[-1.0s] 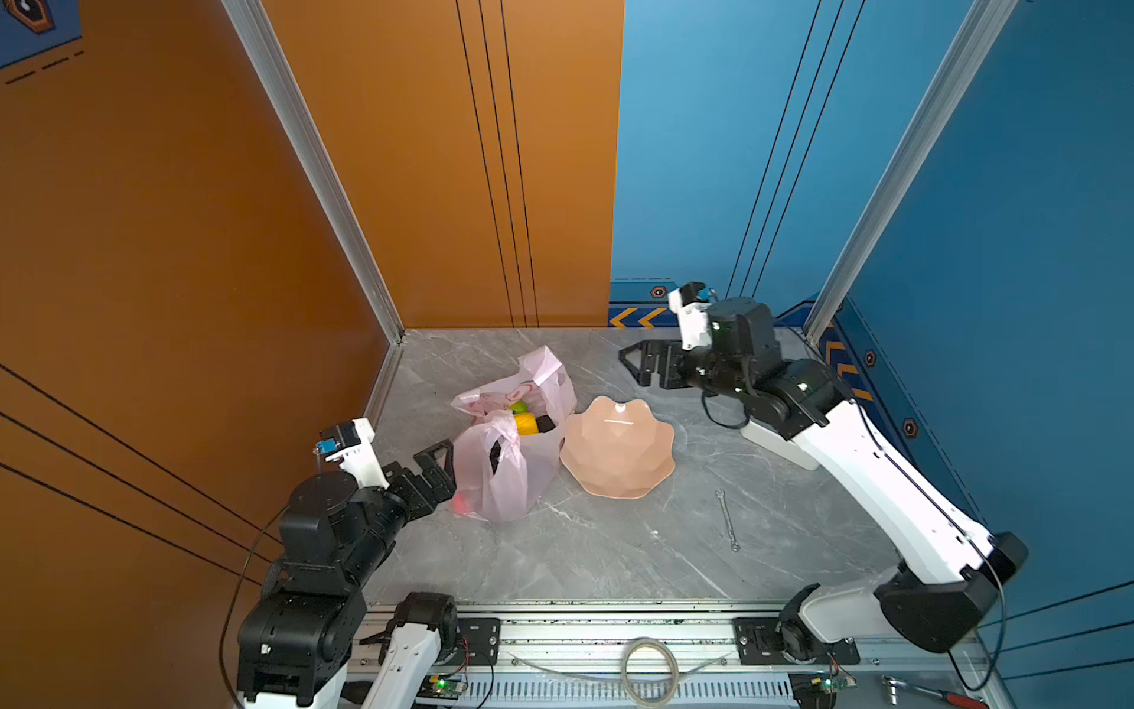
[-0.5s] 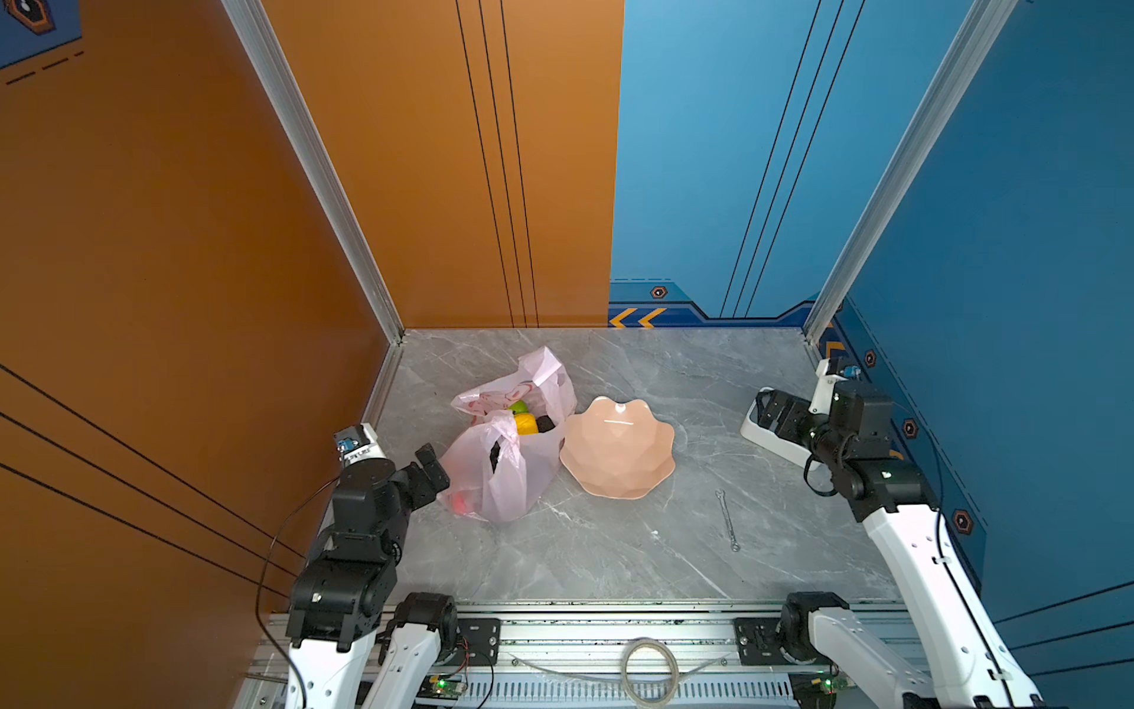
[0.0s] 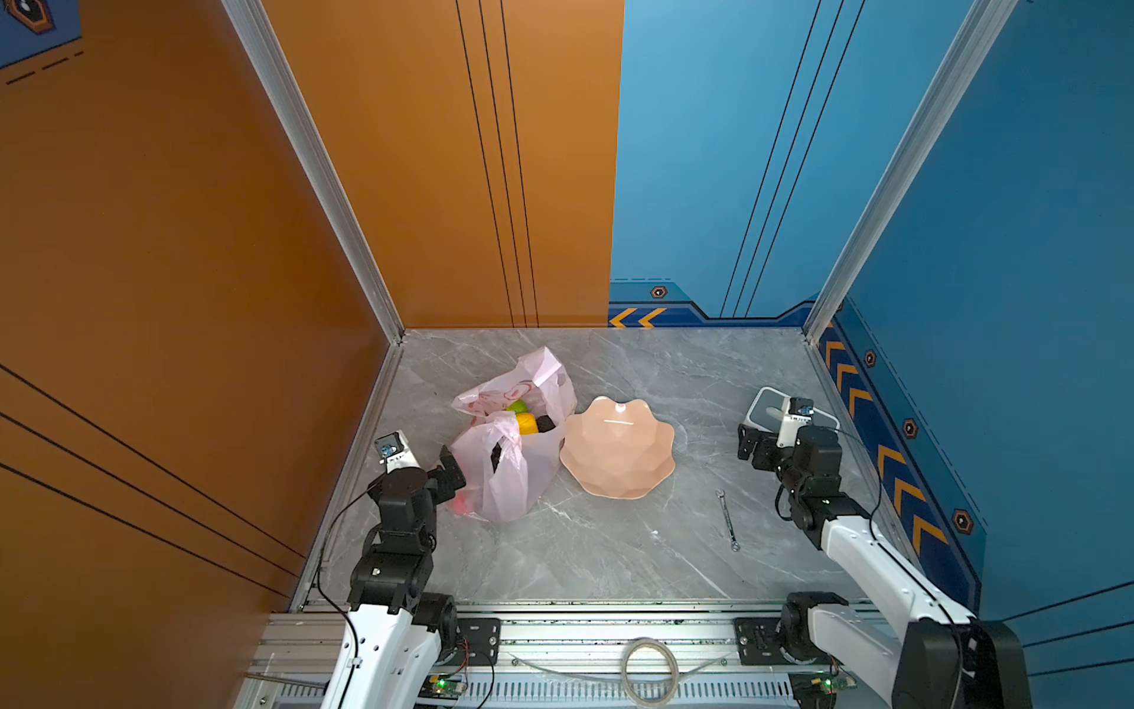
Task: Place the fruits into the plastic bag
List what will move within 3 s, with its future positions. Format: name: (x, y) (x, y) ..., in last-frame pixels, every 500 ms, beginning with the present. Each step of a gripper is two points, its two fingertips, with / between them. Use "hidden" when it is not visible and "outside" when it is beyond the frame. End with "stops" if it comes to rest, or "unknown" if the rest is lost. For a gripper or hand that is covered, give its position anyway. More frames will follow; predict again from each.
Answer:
robot's left gripper: (395, 467)/(445, 449) (396, 458)/(444, 441) (416, 454)/(460, 442) (417, 442)/(461, 432) (437, 444)/(479, 439) (434, 423)/(477, 417) (437, 428)/(479, 423)

